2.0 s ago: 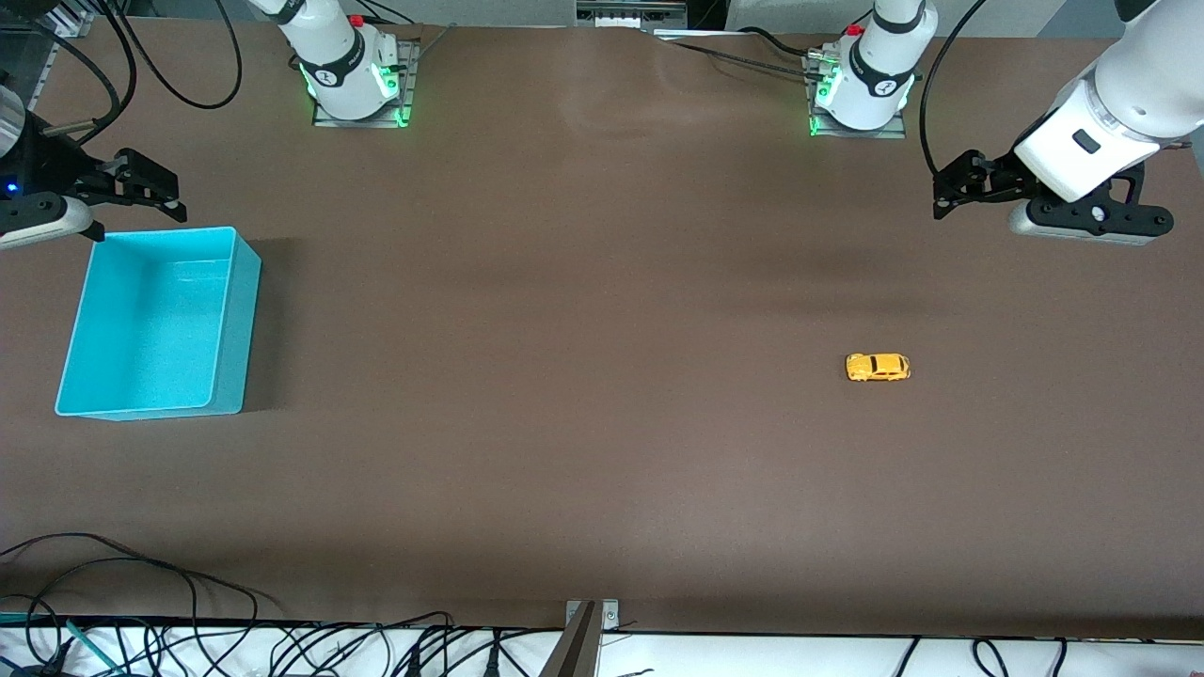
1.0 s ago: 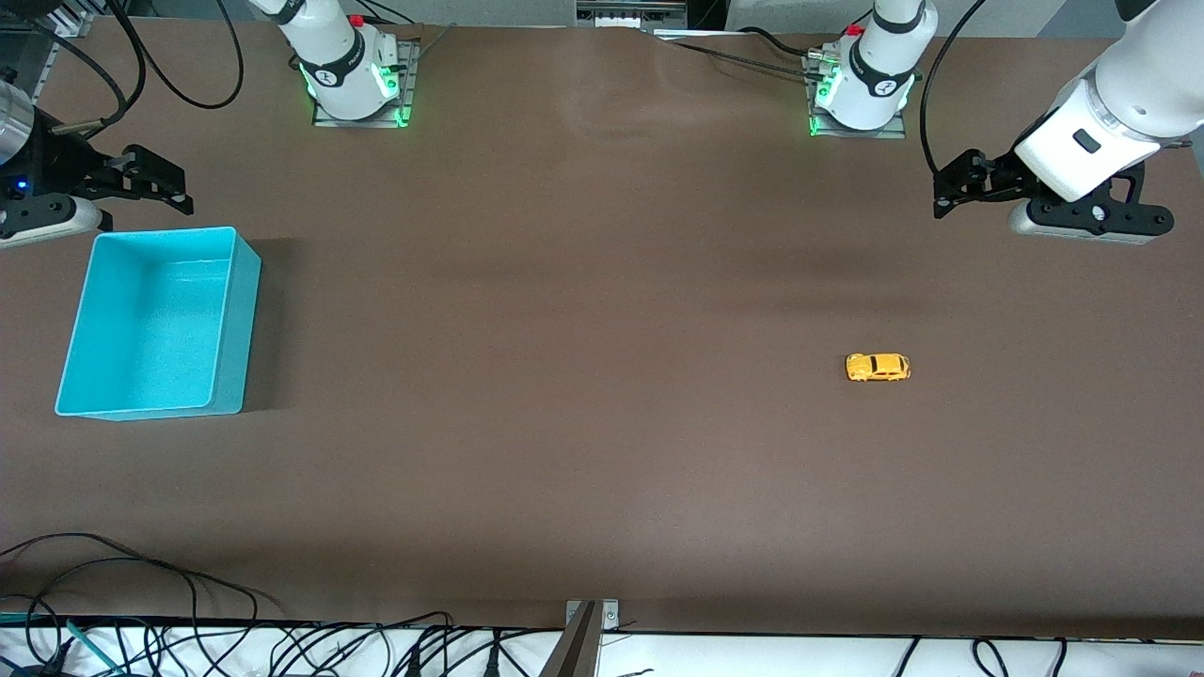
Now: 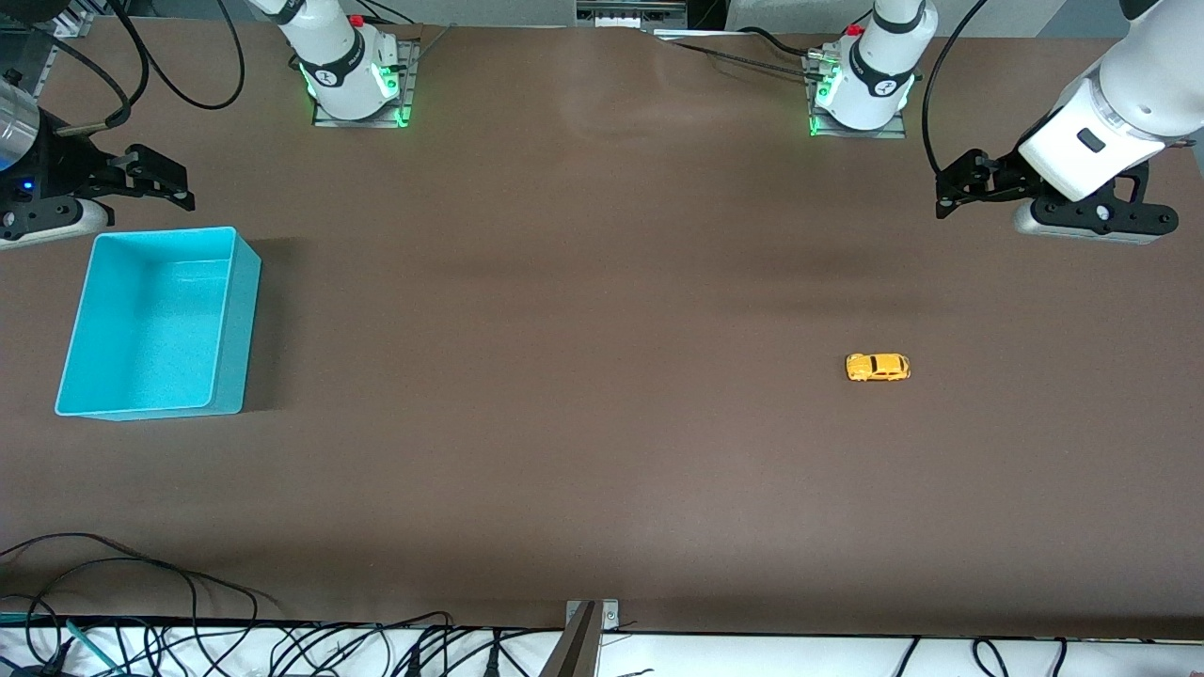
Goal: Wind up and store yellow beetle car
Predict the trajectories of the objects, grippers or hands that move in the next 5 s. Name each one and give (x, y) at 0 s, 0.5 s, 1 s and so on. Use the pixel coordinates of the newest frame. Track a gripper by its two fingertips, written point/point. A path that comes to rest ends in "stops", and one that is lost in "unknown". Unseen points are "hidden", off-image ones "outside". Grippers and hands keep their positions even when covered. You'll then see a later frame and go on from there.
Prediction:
robot's left gripper: (943, 210)/(1016, 217) (943, 210)/(1016, 217) (943, 210)/(1016, 217) (942, 209)/(1016, 216) (942, 209)/(1016, 215) (943, 209)/(1016, 215) (946, 209)/(1019, 215) (948, 207)/(1022, 214) (953, 205)/(1020, 233) (932, 260)/(977, 309) (925, 293)/(953, 344)

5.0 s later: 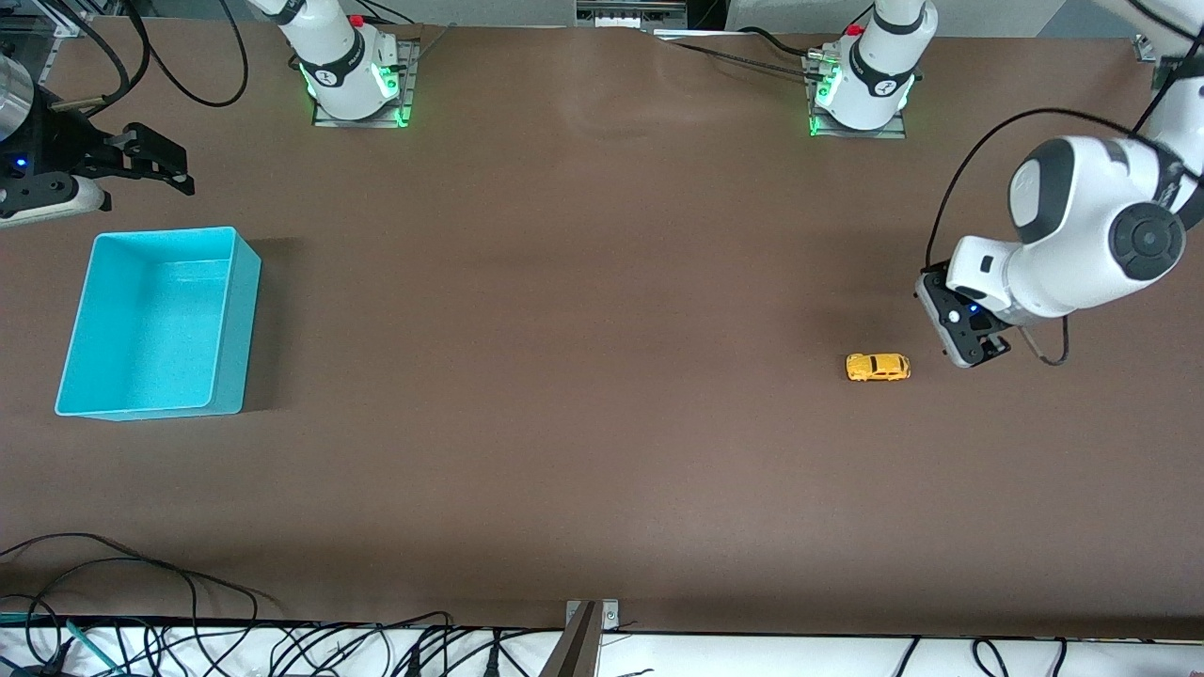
yellow beetle toy car: (879, 367) (879, 367) (878, 367) (878, 366) (877, 365) (887, 365) (944, 363) (990, 365) (988, 367) (917, 366) (766, 358)
robot's left gripper: (924, 295)/(952, 346) (904, 327)/(918, 376) (890, 339)/(899, 385) (883, 343)/(890, 385) (881, 355)/(884, 377) (882, 355)/(885, 377) (941, 352)/(944, 374) (995, 354)/(999, 376) (999, 356)/(1003, 380) (1023, 323)/(1028, 374) (1001, 314)/(1008, 369)

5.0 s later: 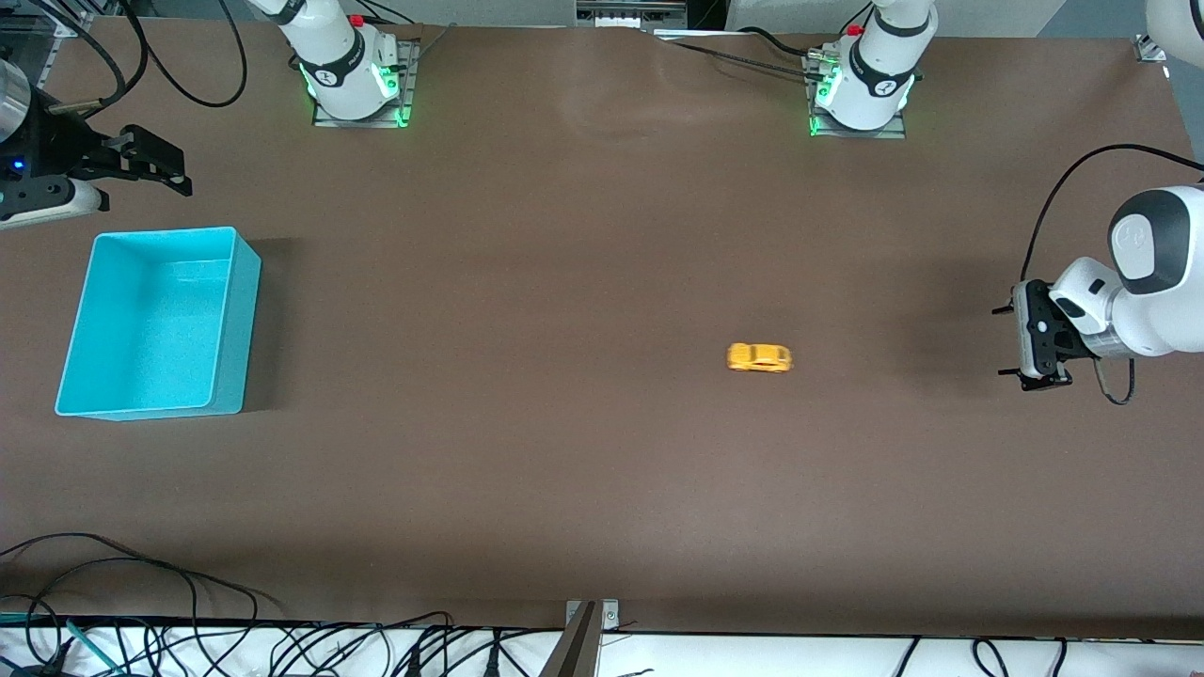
yellow beetle toy car: (760, 357) (622, 350) (555, 346) stops
robot's left gripper: (1000, 314)/(1007, 369) (975, 281)/(990, 337) (901, 259)/(933, 310) (887, 255)/(941, 294) (898, 224)/(965, 252) (938, 208)/(1011, 221) (968, 212)/(1042, 219) (976, 215)/(1051, 221) (987, 212)/(1062, 216) stops
robot's right gripper: (110, 203)/(185, 189) (110, 204)/(186, 190) (109, 208)/(185, 194) (114, 215)/(187, 202) (191, 244)/(261, 223) (339, 274)/(403, 249) (484, 287)/(534, 254) (533, 321)/(559, 274) (530, 359)/(539, 310) (548, 355)/(550, 308) (555, 353)/(554, 309)

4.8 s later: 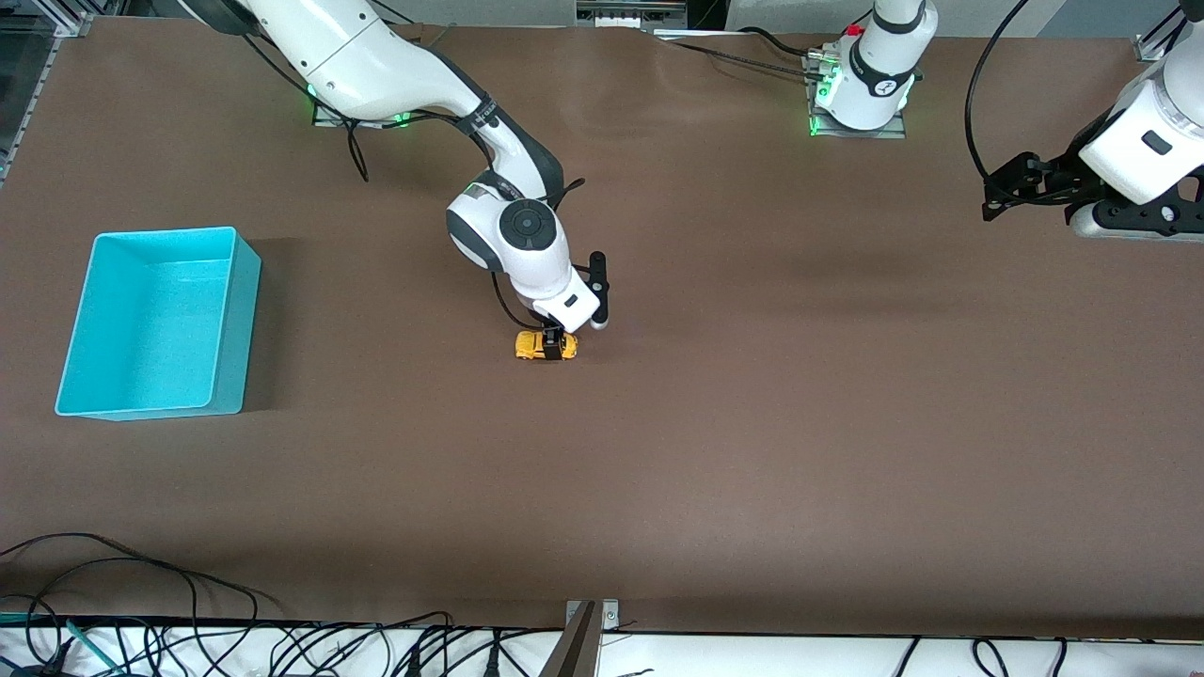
yellow beetle toy car: (546, 346) (546, 346) (546, 346) (544, 346) (526, 346) (460, 337) (366, 298) (252, 272) (150, 266) (139, 285) (146, 300)
robot's right gripper: (556, 352)/(556, 308) (552, 359)/(549, 315) (553, 363)/(550, 320) (549, 362)/(548, 332) (532, 362)/(531, 337) (471, 353)/(468, 326) (379, 306)/(370, 277) (267, 285)/(254, 257) (164, 277)/(151, 250) (145, 298)/(130, 275) (160, 312)/(146, 291)

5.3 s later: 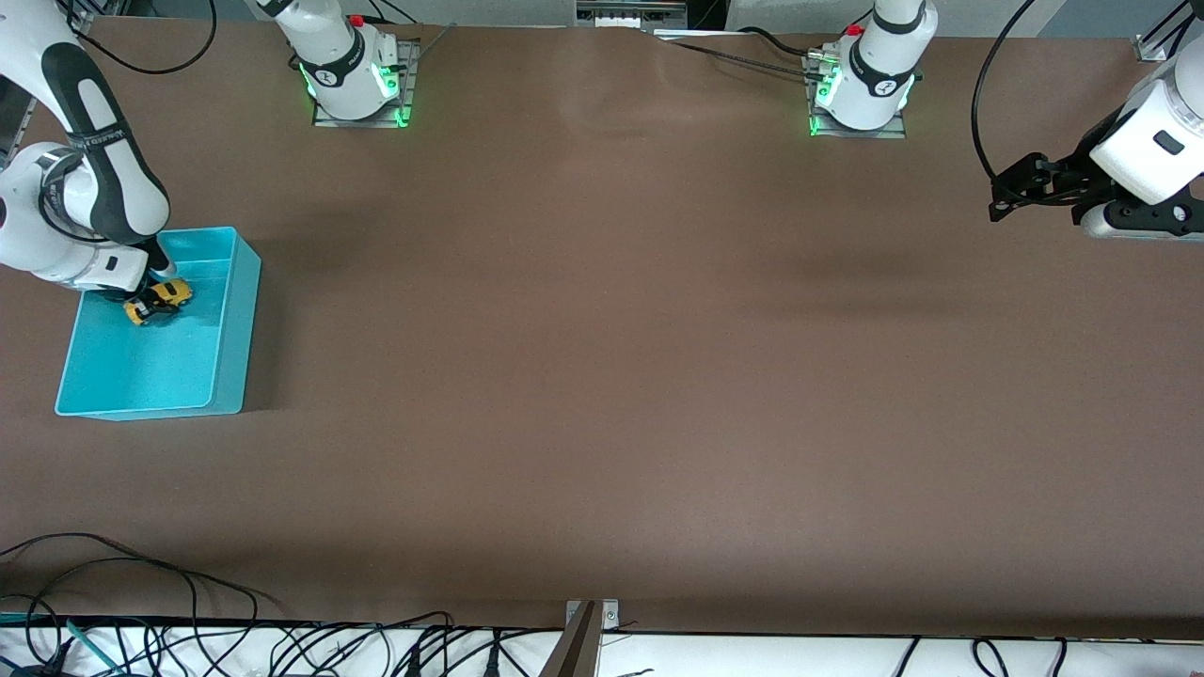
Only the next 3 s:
robot's right gripper: (170, 311)/(157, 290) (181, 310)/(164, 280) (157, 306)/(133, 265) (153, 305)/(148, 253) (167, 299)/(209, 249) (162, 269)/(230, 244) (110, 223)/(192, 212)

